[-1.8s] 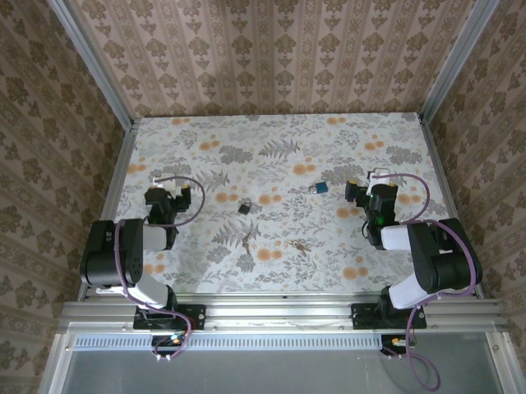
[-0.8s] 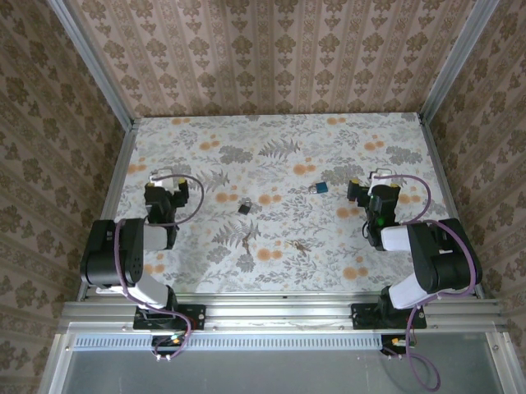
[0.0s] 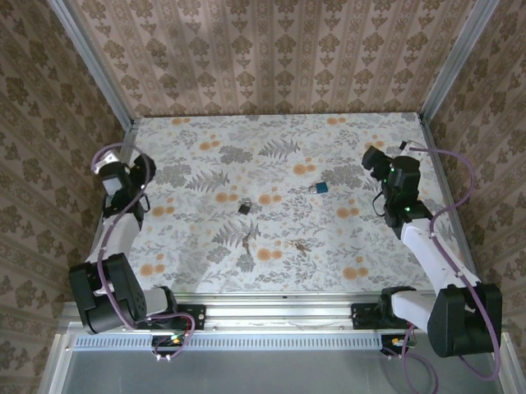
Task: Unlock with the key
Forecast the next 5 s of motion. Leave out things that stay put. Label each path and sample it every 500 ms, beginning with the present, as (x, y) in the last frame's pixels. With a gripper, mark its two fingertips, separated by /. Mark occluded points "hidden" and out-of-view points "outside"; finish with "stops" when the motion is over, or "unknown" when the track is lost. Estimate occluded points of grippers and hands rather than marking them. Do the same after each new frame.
brass keys on a ring: (247, 243) (247, 243) (247, 243) (247, 243) (248, 244) (262, 241) (269, 216) (270, 209) (270, 210) (268, 207) (267, 202)
robot's left gripper: (127, 174)/(148, 156) (180, 203)/(192, 191) (189, 242)/(202, 229) (189, 247)/(202, 233) (189, 249)/(202, 235) (193, 247)/(206, 234) (215, 217)/(227, 208) (243, 195)/(253, 191) (256, 195)/(264, 193) (266, 193)/(266, 193) (264, 187)/(264, 187)
robot's right gripper: (374, 149)/(397, 161) (322, 182)/(335, 186) (259, 221)/(271, 219) (240, 243)/(251, 238) (244, 241)/(251, 239) (261, 237)/(261, 237) (271, 210)/(271, 210) (271, 207)/(271, 207) (270, 209)/(270, 209) (270, 209)/(270, 208) (272, 202)/(279, 200)

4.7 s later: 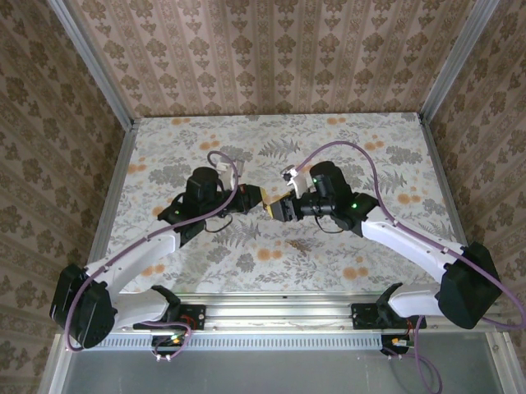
brass keys on a ring: (266, 205) (267, 199) (268, 201) (265, 199) (271, 197) (278, 195) (274, 194) (269, 195) (261, 194) (264, 192) (270, 190)
robot's left gripper: (264, 192)/(264, 192) (265, 185)/(265, 185) (265, 181)/(265, 181) (263, 182)/(263, 182) (250, 183)/(259, 180) (254, 184)/(267, 177) (262, 189)/(275, 182) (273, 187)/(273, 187) (263, 183)/(263, 183) (263, 179)/(263, 179) (269, 175)/(269, 175)
robot's right gripper: (269, 208)/(275, 203) (268, 196)/(273, 194) (264, 196)/(267, 195) (266, 198)/(266, 198) (272, 196)/(272, 196) (284, 193)/(284, 193) (280, 195)/(280, 195) (275, 198)/(275, 198) (288, 194)/(297, 189) (280, 192)/(287, 191) (274, 185)/(277, 185)

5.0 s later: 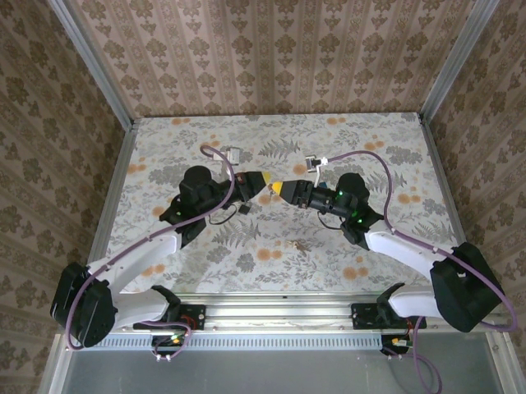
brass keys on a ring: (270, 190) (271, 190) (271, 190) (271, 193) (272, 192) (285, 195) (300, 208) (304, 211) stops
robot's left gripper: (269, 175)/(269, 175) (271, 174)/(271, 174) (269, 173)/(273, 173) (266, 175)/(266, 175) (265, 177)/(266, 177) (237, 190)/(254, 182) (231, 202)/(251, 198) (236, 206)/(256, 208) (239, 211)/(254, 212) stops
robot's right gripper: (274, 185)/(277, 185) (272, 187)/(274, 186) (273, 186)/(273, 186) (273, 188)/(273, 188) (273, 189)/(273, 189) (291, 191)/(291, 191) (304, 205)/(304, 205) (307, 206)/(307, 206) stops

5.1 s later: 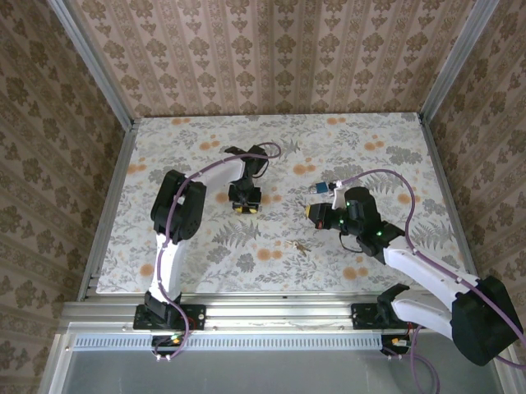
brass keys on a ring: (305, 212) (288, 224) (277, 224) (272, 220) (266, 219) (264, 217) (261, 218) stops
robot's left gripper: (242, 210)/(251, 211) (241, 212)/(248, 211) (239, 213)/(245, 209) (247, 205)/(252, 200) (250, 204)/(254, 199) (251, 205)/(256, 200) (247, 206)/(251, 200) (247, 209)/(251, 204) (249, 208)/(253, 203) stops
robot's right gripper: (308, 209)/(308, 209) (289, 225)/(289, 225) (280, 223)/(280, 223) (275, 220)/(275, 220) (269, 218)/(269, 218) (267, 215)/(267, 215) (265, 216)/(265, 216) (261, 218)/(261, 218) (260, 216)/(260, 216) stops

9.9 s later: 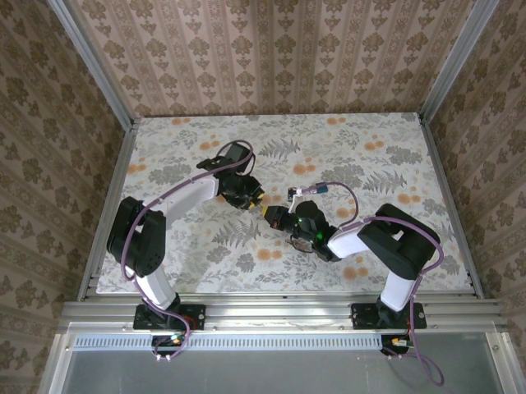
black padlock: (256, 201) (258, 200) (260, 199) (262, 199) (265, 197) (267, 190) (267, 190) (266, 206) (268, 207) (271, 205) (272, 203)
brass keys on a ring: (261, 209) (263, 206) (264, 203) (266, 204) (270, 201) (273, 195) (273, 194) (273, 210) (272, 210) (274, 208) (275, 206)
robot's left gripper: (255, 203)/(260, 198) (256, 200)/(261, 195) (260, 200)/(265, 195) (263, 202)/(268, 197) (267, 198)/(272, 194) (271, 187)/(275, 183) (271, 185)/(274, 180) (270, 206)/(274, 201) (272, 207)/(276, 202) (276, 203)/(280, 198) (276, 202)/(282, 193)
robot's right gripper: (265, 209)/(265, 209) (265, 204)/(265, 204) (267, 201)/(267, 201) (269, 203)/(269, 203) (272, 201)/(272, 201) (275, 191)/(275, 191) (275, 189)/(276, 189) (277, 197)/(285, 198) (274, 206)/(283, 205) (274, 204)/(281, 203) (278, 200)/(279, 199)

